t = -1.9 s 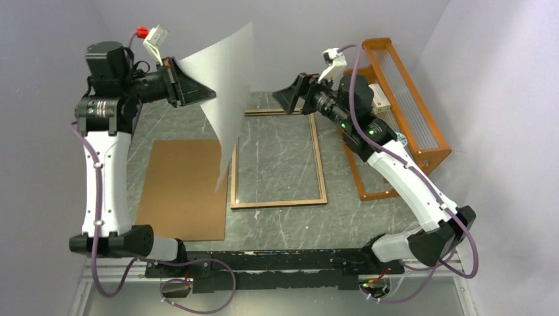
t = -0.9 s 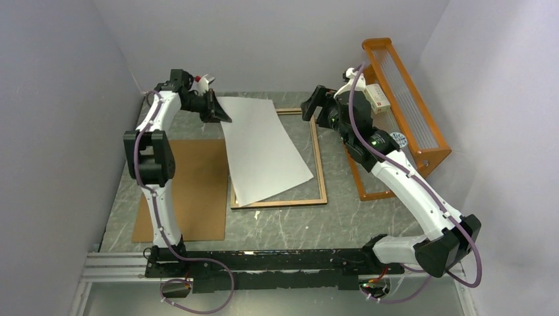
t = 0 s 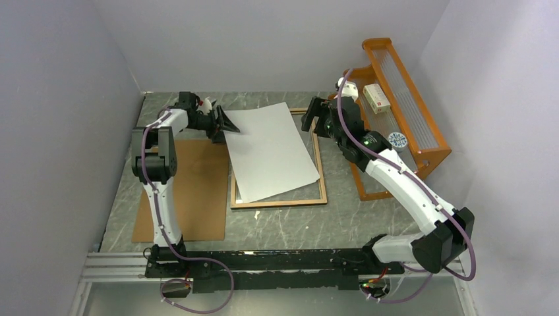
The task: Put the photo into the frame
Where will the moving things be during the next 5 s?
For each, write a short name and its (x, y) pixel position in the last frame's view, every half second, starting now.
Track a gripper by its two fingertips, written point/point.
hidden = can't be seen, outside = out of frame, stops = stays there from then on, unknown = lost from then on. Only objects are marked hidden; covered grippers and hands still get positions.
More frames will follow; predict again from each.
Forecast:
robot's left gripper: (233, 140)/(240, 131) (236, 142)/(241, 135) (242, 150)/(242, 150) (245, 146)/(245, 146) (251, 146)/(251, 146) (250, 149)/(255, 146) (238, 151)/(253, 143) (223, 149)/(242, 143) (166, 145)/(185, 134) (141, 172)/(159, 157) (146, 177)/(163, 162)
robot's right gripper: (304, 118)/(326, 122) (303, 122)/(324, 126) (301, 125)/(322, 129) (304, 126)/(325, 130) (305, 131)/(326, 135) (305, 134)/(326, 138) (306, 134)/(327, 139) (306, 134)/(327, 139) (268, 139)/(285, 143) (221, 157)/(236, 160) (216, 174)/(231, 177)

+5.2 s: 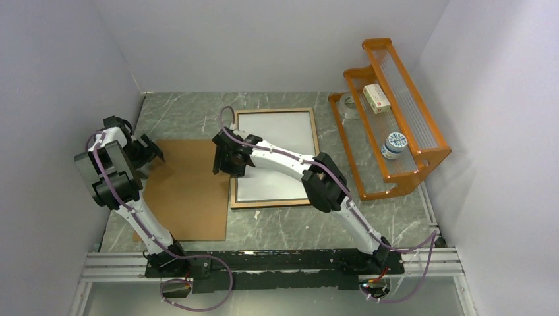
brown backing board: (185, 189) (186, 189) (186, 189) (186, 187) (197, 181) (218, 179) (229, 181) (229, 180) (225, 177) (225, 169) (230, 154)
robot's left gripper: (148, 177)/(164, 161) (146, 178)/(163, 163) (148, 179)/(164, 163) (147, 178)/(161, 165) (153, 176)/(165, 162) (184, 175)/(195, 162) (187, 177)/(199, 162) (188, 177)/(200, 162) (187, 177)/(198, 162) (190, 177)/(202, 161) (193, 163)/(204, 147)
robot's right gripper: (216, 174)/(231, 176) (216, 175)/(233, 178) (215, 177)/(231, 180) (214, 175)/(228, 178) (215, 162)/(229, 164) (252, 161)/(265, 164) (253, 158)/(273, 164) (249, 164)/(268, 169) (244, 157)/(253, 161) (244, 160)/(244, 160) (252, 141)/(253, 141)

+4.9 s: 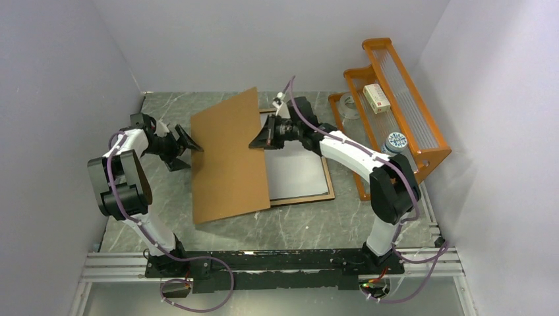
brown backing board: (229, 157) (239, 131) (219, 128) (191, 126) (170, 127) (162, 133) (160, 133) (160, 133) (172, 133) (194, 127) (215, 122)
robot's left gripper: (191, 166)/(203, 150) (204, 140)/(206, 131) (204, 128)/(204, 128) (168, 112)/(168, 112) (147, 121)/(147, 121) (146, 125)/(146, 125) (147, 125)/(147, 125) (146, 124)/(147, 123) (142, 126)/(156, 103) (140, 112)/(154, 90) (160, 134)/(171, 113)
robot's right gripper: (250, 145)/(250, 145) (268, 122)/(268, 122) (273, 125)/(275, 126) (277, 118)/(292, 123) (261, 130)/(280, 129) (189, 171)/(205, 145) (179, 181)/(189, 159) (190, 159)/(191, 159) (193, 151)/(194, 151) (208, 131)/(208, 131) (246, 102)/(247, 102)

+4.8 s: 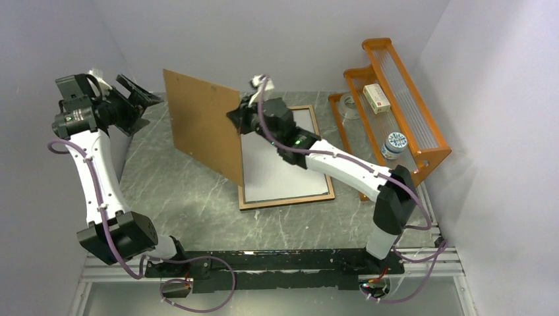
brown backing board: (204, 125) (225, 113) (220, 103) (219, 100) (220, 92) (226, 93) (243, 109) (250, 112) (269, 125) (286, 139) (288, 149)
robot's left gripper: (149, 120)/(161, 99) (183, 150)/(187, 128) (199, 141)/(198, 123) (192, 111)/(192, 111) (186, 91)/(186, 91) (195, 94)/(195, 94) (209, 106)/(209, 106) (212, 105)/(212, 104) (215, 121)/(216, 106) (215, 157)/(223, 142) (230, 167)/(236, 161)
robot's right gripper: (228, 113)/(228, 113) (260, 97)/(260, 97) (265, 90)/(265, 90) (271, 97)/(272, 99) (302, 99)/(311, 113) (303, 82)/(318, 89) (285, 95)/(291, 101) (284, 100)/(284, 100) (294, 111)/(294, 111) (313, 125)/(313, 125) (312, 130)/(312, 131)

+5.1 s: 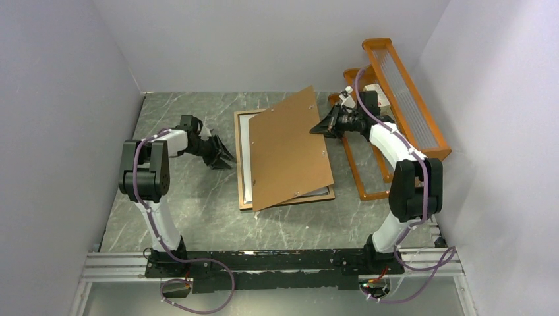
robot's right gripper: (311, 131)/(311, 131) (308, 126)/(308, 126) (306, 127)/(306, 128) (303, 128)/(303, 129) (303, 129)/(303, 129) (301, 128)/(301, 129) (300, 134)/(304, 137) (297, 136)/(313, 145) (296, 143)/(315, 148) (305, 144)/(327, 146) (305, 158)/(323, 159)

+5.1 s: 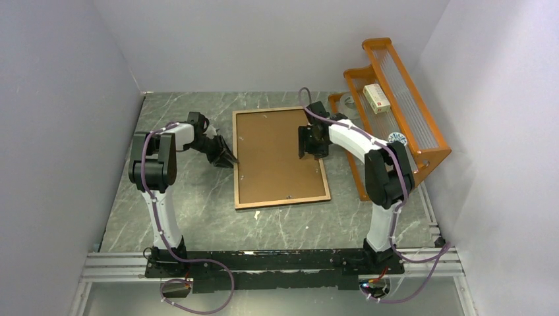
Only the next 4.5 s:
robot's right gripper: (300, 158)/(314, 158) (264, 166)/(269, 167) (246, 179)/(249, 180) (243, 177)/(246, 178) (239, 174)/(242, 176) (236, 174)/(239, 175) (234, 173)/(240, 174) (251, 144)/(258, 147) (245, 139)/(250, 141) (241, 137)/(245, 138)

